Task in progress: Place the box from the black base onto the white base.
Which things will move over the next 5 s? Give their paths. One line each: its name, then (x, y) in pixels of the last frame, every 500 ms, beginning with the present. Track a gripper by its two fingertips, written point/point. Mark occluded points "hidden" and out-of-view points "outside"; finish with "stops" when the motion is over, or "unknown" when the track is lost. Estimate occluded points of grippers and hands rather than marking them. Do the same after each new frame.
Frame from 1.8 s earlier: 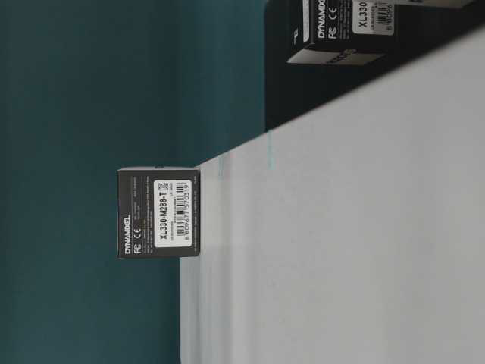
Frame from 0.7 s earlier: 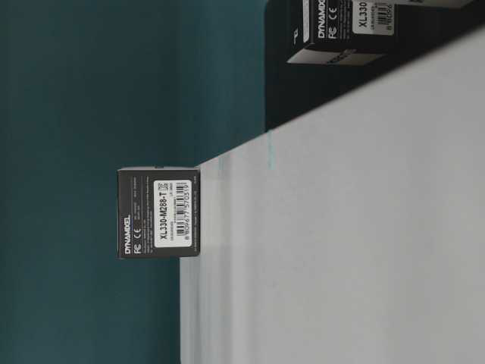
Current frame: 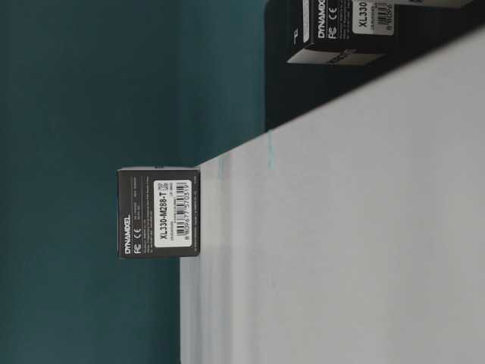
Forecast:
black Dynamixel box: (343, 17) (343, 17) (343, 17) (341, 15) (317, 11) (215, 34) (112, 108) (131, 180) (152, 224) (159, 221) (162, 220)
black gripper: outside outside outside (390, 0)/(324, 17) (356, 0)/(315, 10) (258, 18)/(231, 41) (159, 100)/(157, 117) (178, 174)/(173, 175) (199, 218)/(191, 210) (205, 215)/(196, 208) (211, 221)/(198, 210)

